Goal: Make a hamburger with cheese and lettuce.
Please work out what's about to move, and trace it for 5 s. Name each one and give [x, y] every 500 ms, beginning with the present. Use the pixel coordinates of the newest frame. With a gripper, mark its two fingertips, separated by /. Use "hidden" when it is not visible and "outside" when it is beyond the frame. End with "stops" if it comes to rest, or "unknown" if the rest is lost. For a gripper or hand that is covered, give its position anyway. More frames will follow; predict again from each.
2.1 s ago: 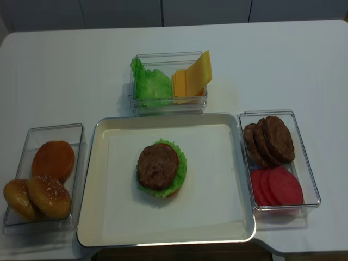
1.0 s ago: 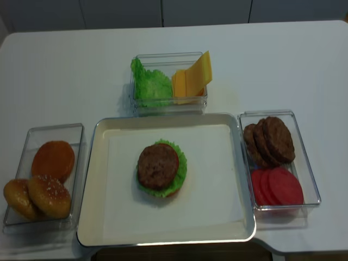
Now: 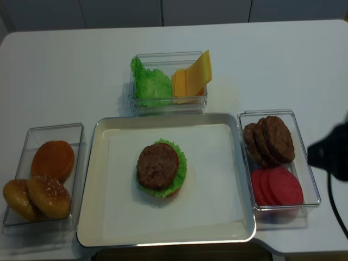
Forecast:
black robot gripper: [322, 173]/[345, 178] [274, 100]/[298, 103] [247, 64]/[269, 72] [225, 62]/[245, 67] [211, 58]/[229, 64] [204, 59]/[220, 66] [206, 66]/[221, 72] [204, 67]/[218, 72] [202, 66]/[215, 72] [203, 67]/[214, 71] [205, 67]/[212, 70]

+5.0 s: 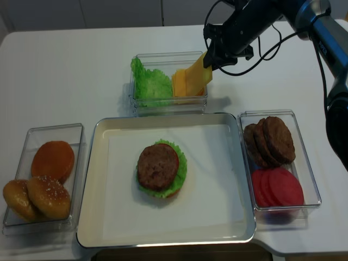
black robot gripper: [206, 67]/[212, 70] [207, 68]/[211, 68] [205, 62]/[208, 63] [204, 56]/[208, 57] [207, 55]/[213, 57] [205, 64]/[214, 67] [203, 66]/[213, 69] [203, 67]/[212, 71] [203, 68]/[210, 70] [204, 69]/[207, 70] [205, 64]/[209, 64]

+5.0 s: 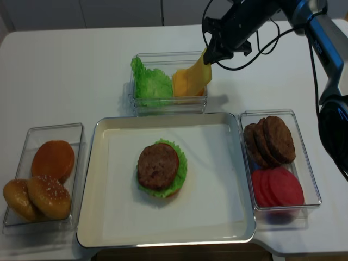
yellow cheese slice: [199, 74] [202, 71] [203, 70] [203, 60] [191, 63] [191, 43] [186, 46] [177, 57] [161, 76] [154, 99] [152, 121]
black robot gripper: [206, 64]/[209, 64] [208, 61]/[211, 61] [208, 58]/[211, 59] [204, 49]/[207, 49] [191, 51]/[195, 51] [190, 30]/[194, 30] [184, 30]/[188, 30] [174, 38]/[178, 38] [159, 58]/[162, 58] [149, 81]/[154, 81] [147, 105]/[151, 104]

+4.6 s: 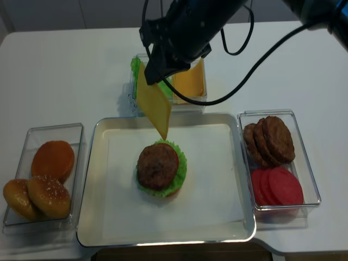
yellow cheese slice: [154, 102] [152, 124] [150, 147] [150, 160] [152, 163] [149, 157] stops
black robot gripper: [148, 84]/[153, 84] [147, 108]/[151, 107] [145, 131]/[149, 131] [145, 146]/[148, 146] [146, 151]/[150, 150] [145, 145]/[148, 143] [144, 142]/[147, 141] stops

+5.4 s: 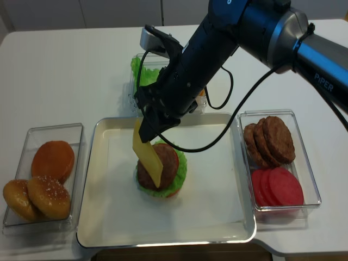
yellow cheese slice: [148, 154] [147, 156] [148, 158] [147, 160] [152, 158] [155, 157] [157, 158] [158, 159] [160, 161] [164, 164] [164, 164]
black robot gripper: [143, 142]/[147, 141] [143, 143]/[147, 143] [145, 146]/[148, 145] [146, 147]/[150, 146] [152, 144]/[156, 143] [156, 142]/[159, 141] [157, 141]/[161, 141] [159, 140]/[163, 140] [161, 140]/[166, 138] [164, 138]/[175, 134] [183, 121]/[199, 114]

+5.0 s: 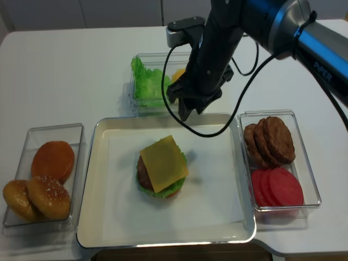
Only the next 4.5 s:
black robot gripper: [183, 121]/[199, 114] [205, 100]/[223, 91] [214, 101]/[235, 92] [223, 102]/[248, 93] outside outside outside outside outside outside

